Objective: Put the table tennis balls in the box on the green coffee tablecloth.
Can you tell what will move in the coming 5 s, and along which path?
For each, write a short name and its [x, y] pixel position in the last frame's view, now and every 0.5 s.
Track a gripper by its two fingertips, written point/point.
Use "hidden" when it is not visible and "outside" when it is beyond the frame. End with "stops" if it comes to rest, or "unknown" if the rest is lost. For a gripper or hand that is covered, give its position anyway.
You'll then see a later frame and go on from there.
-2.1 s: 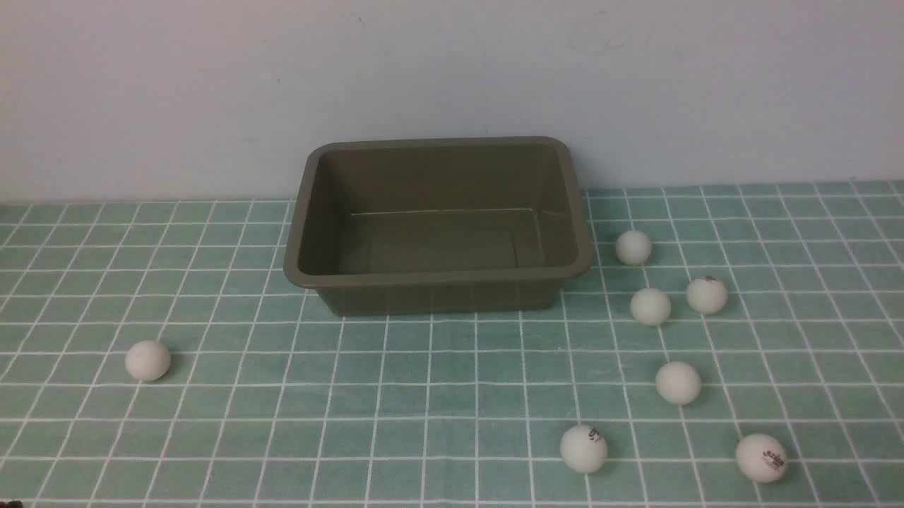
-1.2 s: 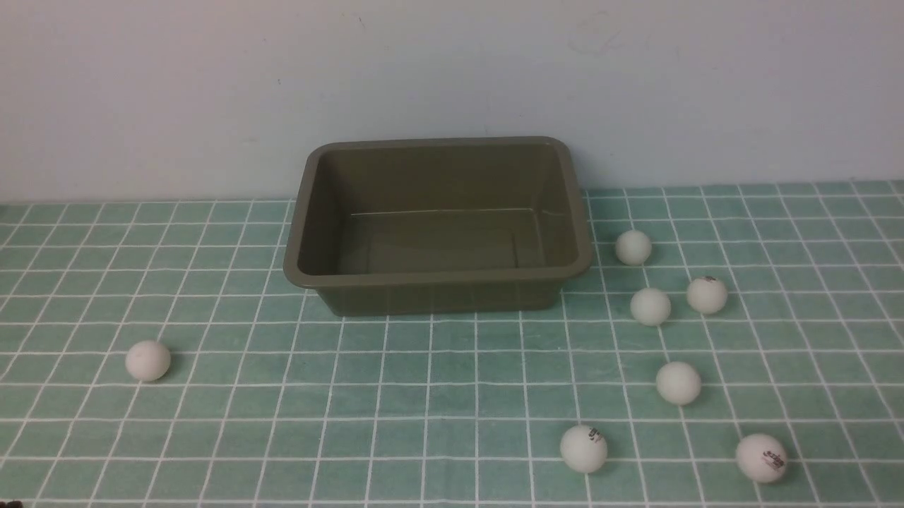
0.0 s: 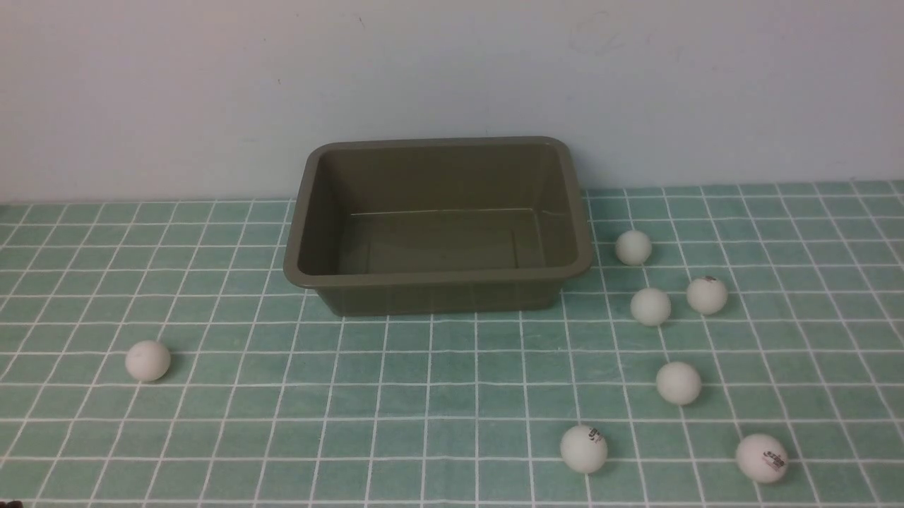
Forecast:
white table tennis ball with logo: [761, 457] [761, 457] [761, 457] [761, 457] [761, 457] [761, 457] [762, 457] [763, 458] [764, 441] [754, 368] [572, 207]
right gripper: outside outside [833, 381]/[839, 358] [859, 274]/[856, 247] [811, 382]/[802, 356] [785, 441]/[763, 421] [770, 467]/[736, 454] [763, 469]/[732, 465] [773, 453]/[744, 456] [760, 370]/[733, 378] [582, 209]/[558, 214]

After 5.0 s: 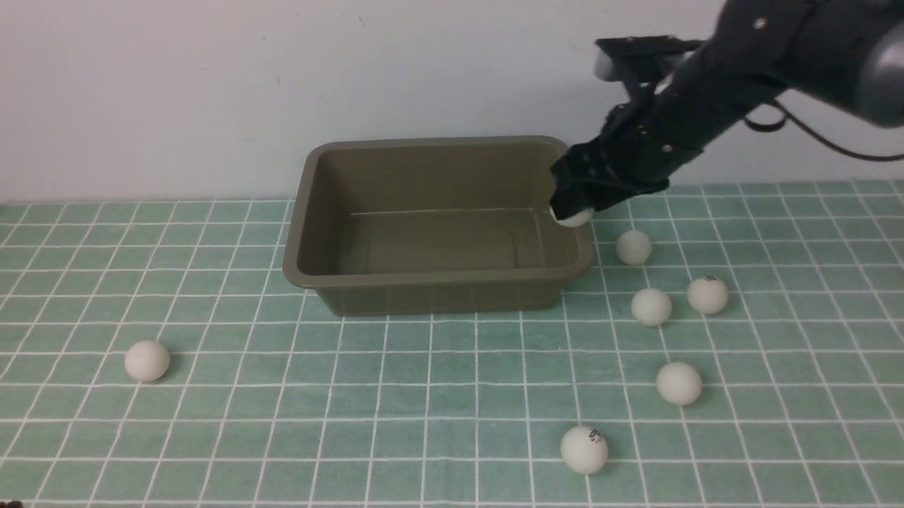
white table tennis ball with logo: [572, 207] [527, 233] [485, 248] [463, 227] [460, 224] [475, 236] [490, 249] [499, 249] [490, 238] [472, 225] [461, 230]
white table tennis ball: [633, 247] [633, 247] [633, 247] [633, 248] [627, 229] [609, 181] [591, 134] [519, 197] [506, 272] hidden hidden
right gripper: [582, 209]/[558, 214] [569, 185]/[549, 194] [588, 170]/[564, 183] [671, 205]/[624, 221] [652, 226]/[608, 238] [636, 183]/[594, 194] [620, 141]/[580, 150] [550, 184]/[515, 196] [582, 176]/[540, 193] [718, 148]/[666, 166] [726, 208]/[678, 225]

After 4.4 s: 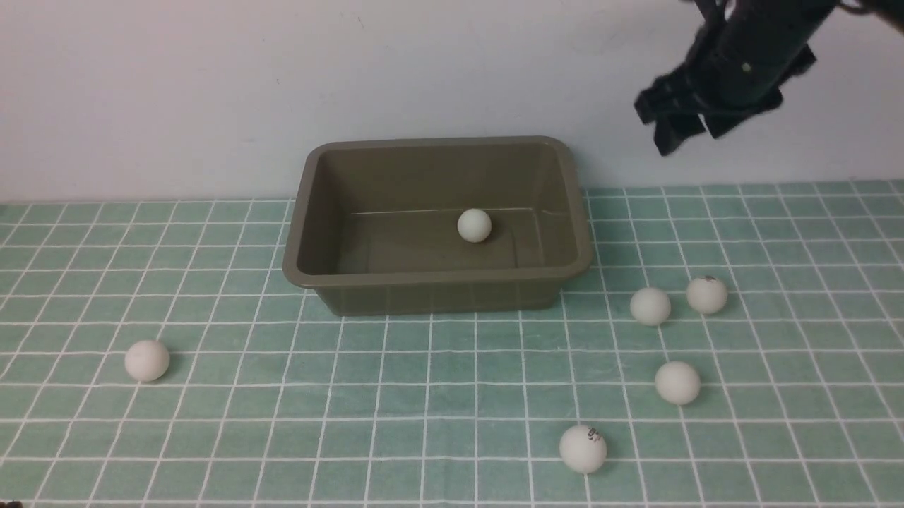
white table tennis ball with logo: [475, 224] [463, 229] [451, 233] [443, 237] [446, 237] stops
white table tennis ball: hidden hidden hidden [464, 279] [466, 279] [468, 279] [448, 281] [356, 285] hidden hidden hidden
white table tennis ball: [706, 295] [709, 295] [712, 295] [702, 294] [637, 287] [572, 280] hidden [462, 284] [420, 284] [406, 284] [393, 284]
right gripper: [716, 135]/[664, 154] [725, 196]/[676, 213] [733, 256]/[688, 272] [726, 300]/[685, 314] [654, 277]/[619, 288] [583, 253]/[553, 262] [525, 212]/[500, 220] [679, 109]/[623, 128] [689, 277]/[637, 291] [680, 288]/[632, 303] [671, 299]/[627, 316]

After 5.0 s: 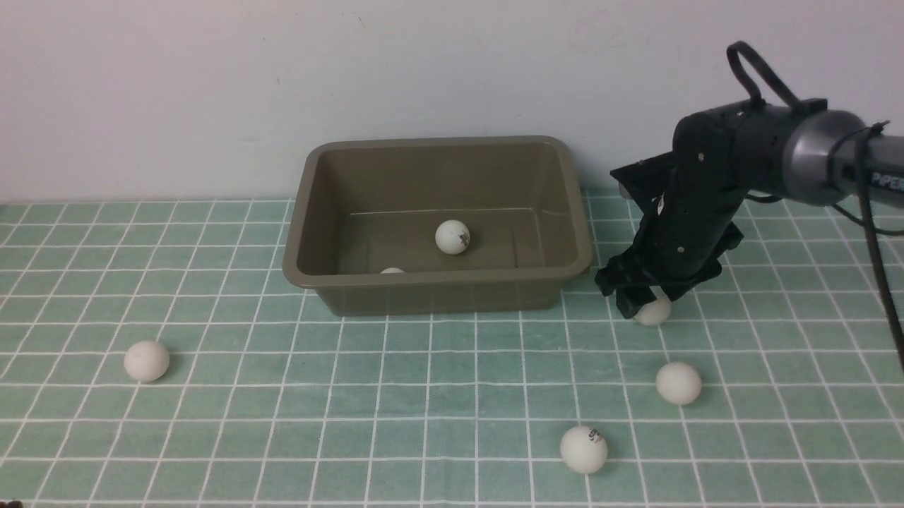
white table tennis ball: [650, 306] [602, 282] [555, 257] [507, 233] [455, 263] [408, 258] [388, 257] stops
white table tennis ball: [678, 382] [678, 382] [678, 382] [678, 382] [678, 382] [678, 382] [678, 383] [679, 383] [681, 383] [680, 347] [625, 222]
right gripper: [671, 299]/[627, 316] [619, 276]/[581, 290] [566, 252]/[534, 263] [514, 229]/[487, 237] [567, 183]/[536, 197] [700, 247]/[642, 268] [704, 361]/[655, 381] [700, 366]/[658, 384] [699, 369]/[661, 384] [696, 333]/[661, 348] [642, 210]/[609, 222]

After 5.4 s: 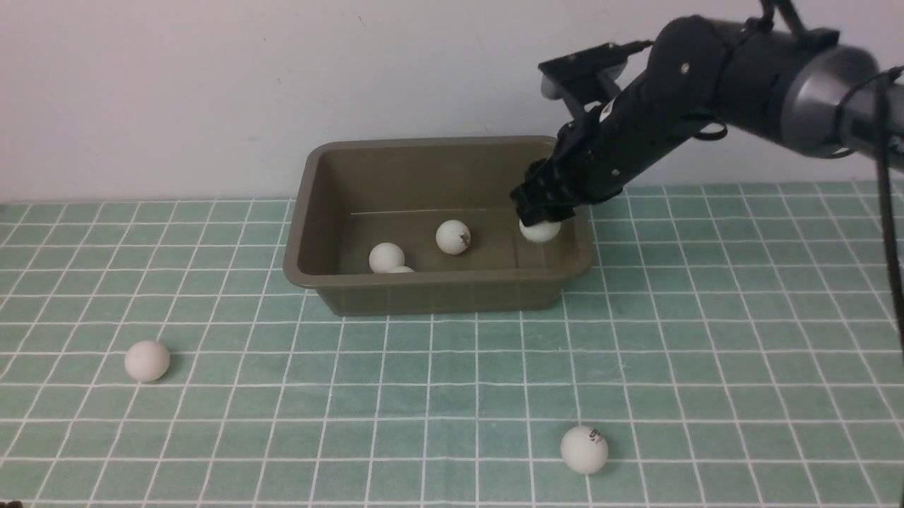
white table tennis ball: [540, 223] [531, 282] hidden hidden hidden hidden hidden hidden hidden hidden hidden
white table tennis ball with logo: [583, 449] [583, 449] [583, 449] [583, 449] [583, 449] hidden hidden hidden hidden [493, 238] [488, 234]
right gripper: [557, 219]/[527, 224] [541, 212]/[509, 217] [610, 216]/[573, 232] [618, 315]/[579, 329] [596, 463]/[557, 467] [583, 480]/[548, 484] [564, 432]/[523, 442] [490, 216]/[452, 220] [516, 230]/[494, 238] [507, 197]/[484, 206] [616, 73]/[586, 79]

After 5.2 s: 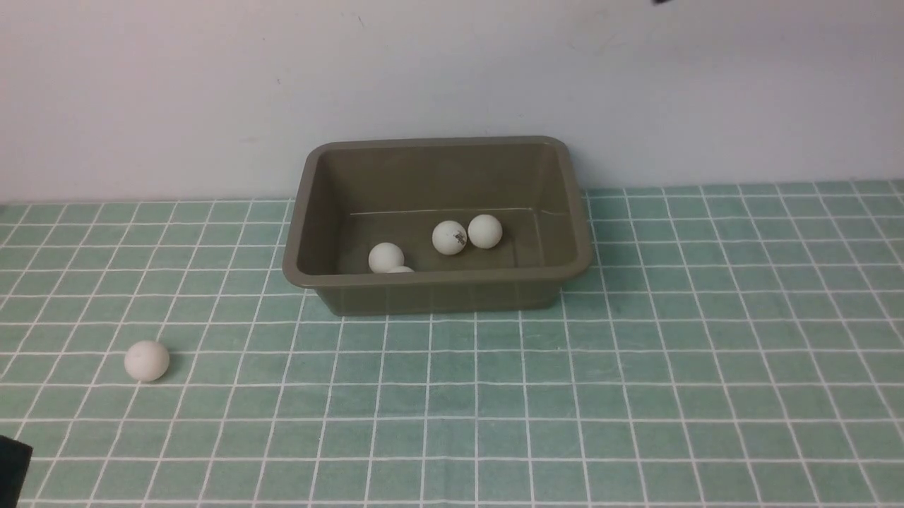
white table tennis ball: [147, 361] [147, 361] [147, 361] [147, 361] [147, 361] [147, 361] [147, 361] [147, 361] [147, 361] [213, 207] [347, 191]
left gripper: outside outside outside outside [113, 337]/[145, 336] [107, 318]/[148, 316] [98, 326]/[154, 325] [98, 345]/[164, 345] [114, 371]/[177, 371] [192, 219]/[244, 215] [338, 199]/[372, 205]

